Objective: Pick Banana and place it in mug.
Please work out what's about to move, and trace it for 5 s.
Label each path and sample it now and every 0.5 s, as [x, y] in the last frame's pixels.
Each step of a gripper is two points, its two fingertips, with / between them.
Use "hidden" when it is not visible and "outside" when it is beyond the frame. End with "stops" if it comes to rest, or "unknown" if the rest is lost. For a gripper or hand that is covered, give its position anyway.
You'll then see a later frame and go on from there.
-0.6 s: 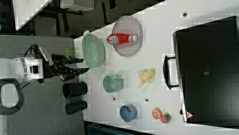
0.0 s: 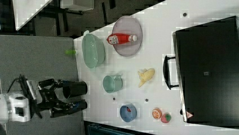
yellow peeled toy banana: [147, 76] [147, 76] [147, 76] [147, 76] [141, 76] [135, 77] [116, 76] [92, 76] [89, 88] [96, 88] [103, 89]
black robot gripper: [77, 83]/[86, 104] [109, 81]/[119, 94] [132, 78]/[141, 86] [141, 76]/[148, 80] [137, 77]/[143, 80] [132, 77]/[137, 81] [115, 78]/[120, 80] [93, 78]/[98, 79] [90, 88]/[93, 90] [95, 89]/[99, 92] [101, 90]/[105, 93]

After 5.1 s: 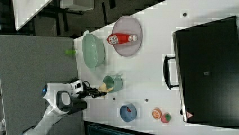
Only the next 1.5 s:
yellow peeled toy banana: [105, 89] [107, 88] [110, 86] [110, 86]
black robot gripper: [102, 91]/[107, 94] [93, 82]/[100, 88] [84, 75]/[92, 84] [78, 75]/[83, 94]

